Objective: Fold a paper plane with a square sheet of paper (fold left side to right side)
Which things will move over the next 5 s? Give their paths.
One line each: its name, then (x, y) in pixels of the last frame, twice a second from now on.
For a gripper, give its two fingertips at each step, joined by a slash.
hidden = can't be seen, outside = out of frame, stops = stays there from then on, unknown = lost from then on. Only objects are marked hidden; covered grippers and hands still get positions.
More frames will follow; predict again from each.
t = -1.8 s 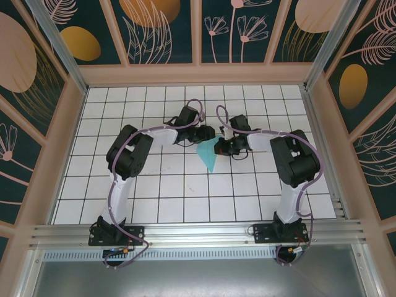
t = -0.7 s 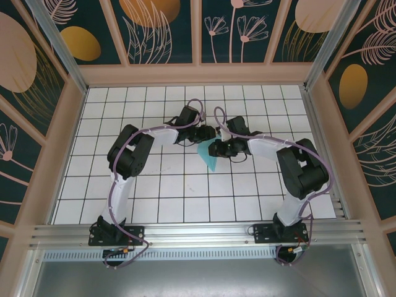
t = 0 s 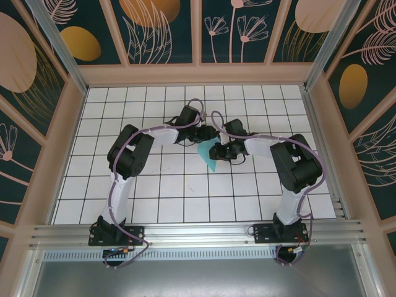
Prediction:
light blue folded paper: (210, 149) (210, 149) (210, 149) (211, 148) (212, 148) (213, 148) (215, 147) (217, 146) (217, 146) (218, 142) (217, 126)
robot's left gripper: (209, 137)/(215, 135) (203, 130)/(209, 128) (204, 138)/(210, 136) (210, 147)/(215, 146) (212, 144)/(217, 142) (208, 133)/(214, 131) (190, 126)/(197, 124) (209, 148)/(216, 146) (216, 146)/(220, 144) (219, 140)/(220, 140) (213, 104)/(214, 103)
robot's right gripper: (211, 157)/(215, 157) (213, 157)/(215, 157) (214, 157)/(215, 157) (214, 157)/(215, 157) (214, 157)/(215, 157) (214, 155)/(215, 155) (218, 144)/(225, 145) (231, 147)/(238, 150) (231, 148)/(238, 151) (233, 144)/(240, 149) (223, 134)/(228, 137)

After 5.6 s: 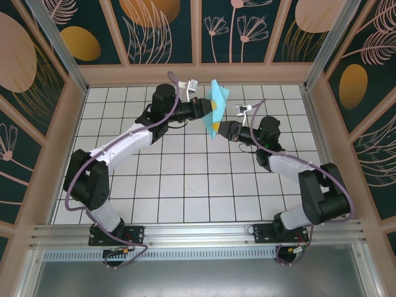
light blue folded paper: (216, 107) (217, 109) (215, 116) (207, 135) (203, 146) (204, 147) (204, 147) (205, 149) (208, 153) stops
robot's left gripper: (214, 106)/(215, 105) (205, 106)/(210, 104) (160, 108)/(172, 107) (139, 115)/(153, 112) (140, 117)/(155, 113) (152, 124)/(166, 119) (189, 145)/(200, 141) (200, 143)/(202, 143) (200, 151)/(200, 150) (203, 150)/(203, 150) (199, 150)/(203, 149)
robot's right gripper: (213, 125)/(214, 126) (215, 128)/(215, 128) (214, 126)/(217, 126) (215, 150)/(217, 148) (206, 161)/(213, 154) (208, 152)/(224, 147) (222, 144)/(235, 146) (226, 145)/(235, 148) (219, 146)/(226, 149) (211, 143)/(216, 144) (213, 145)/(213, 146)

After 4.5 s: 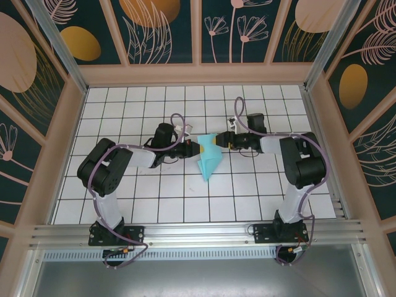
light blue folded paper: (210, 155) (208, 155) (207, 157) (209, 151) (207, 152) (206, 152) (208, 153) (207, 152) (209, 150) (203, 149) (197, 147)
robot's left gripper: (203, 150)/(203, 150) (201, 150)/(204, 149) (182, 137)/(191, 138) (187, 156)/(197, 159) (200, 166)/(211, 171) (201, 163)/(212, 168) (200, 165)/(208, 168) (206, 165)/(206, 165) (211, 164)/(211, 164) (205, 160)/(205, 161) (198, 158)/(198, 158)
robot's right gripper: (213, 141)/(218, 143) (212, 145)/(213, 145) (213, 148)/(214, 149) (213, 141)/(214, 141) (211, 143)/(212, 144) (210, 144)/(211, 145) (209, 147)/(211, 148) (208, 145)/(213, 147) (222, 132)/(234, 139) (226, 143)/(238, 149) (217, 147)/(228, 152)

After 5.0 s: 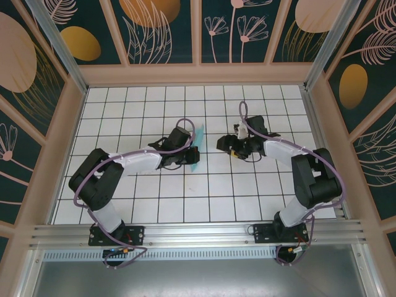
light blue folded paper: (197, 147) (199, 148) (200, 148) (200, 148) (201, 148) (204, 147) (207, 148) (208, 149) (210, 150) (211, 152) (211, 155)
robot's left gripper: (198, 157)/(198, 157) (199, 158)/(202, 157) (196, 148)/(205, 148) (182, 154)/(191, 152) (190, 155)/(198, 153) (198, 153)/(204, 152) (203, 153)/(203, 153) (205, 153)/(205, 153) (206, 154)/(206, 154) (206, 158)/(206, 158) (205, 163)/(207, 162)
robot's right gripper: (217, 147)/(228, 152) (211, 141)/(221, 147) (204, 141)/(213, 148) (205, 142)/(216, 148) (207, 143)/(219, 149) (209, 143)/(221, 149) (218, 143)/(228, 150) (215, 142)/(222, 146) (215, 142)/(218, 143) (217, 147)/(218, 147) (217, 152)/(218, 152)

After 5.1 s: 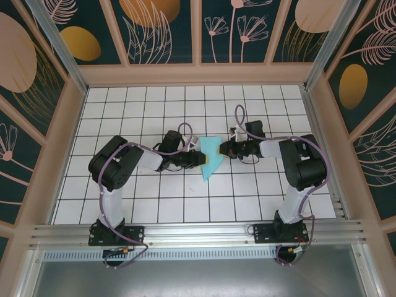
robot's left gripper: (205, 162)/(208, 161) (193, 156)/(199, 155) (204, 160)/(209, 159) (202, 164)/(207, 163) (202, 164)/(205, 164) (202, 164)/(204, 164) (202, 164)/(204, 164) (202, 164)/(203, 164) (202, 164)/(203, 164) (200, 163)/(201, 163) (194, 154)/(198, 153)
robot's right gripper: (217, 151)/(218, 152) (216, 153)/(217, 153) (215, 152)/(216, 153) (214, 152)/(217, 154) (222, 147)/(225, 149) (219, 158)/(221, 159) (211, 157)/(214, 159) (206, 157)/(212, 161) stops

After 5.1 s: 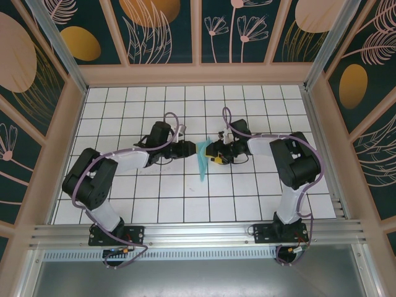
robot's left gripper: (193, 151)/(197, 150) (196, 153)/(201, 152) (201, 153)/(202, 153) (201, 154)/(201, 154) (200, 154)/(201, 154) (198, 155)/(198, 155) (198, 154)/(198, 154) (198, 154)/(198, 154) (198, 154)/(198, 154) (196, 151)/(197, 151) (196, 151)/(196, 151)
robot's right gripper: (205, 155)/(212, 160) (205, 155)/(211, 160) (205, 155)/(211, 160) (204, 155)/(212, 160) (213, 156)/(219, 159) (205, 159)/(214, 162) (197, 164)/(207, 166) (197, 167)/(203, 168) (200, 170)/(203, 170) stops

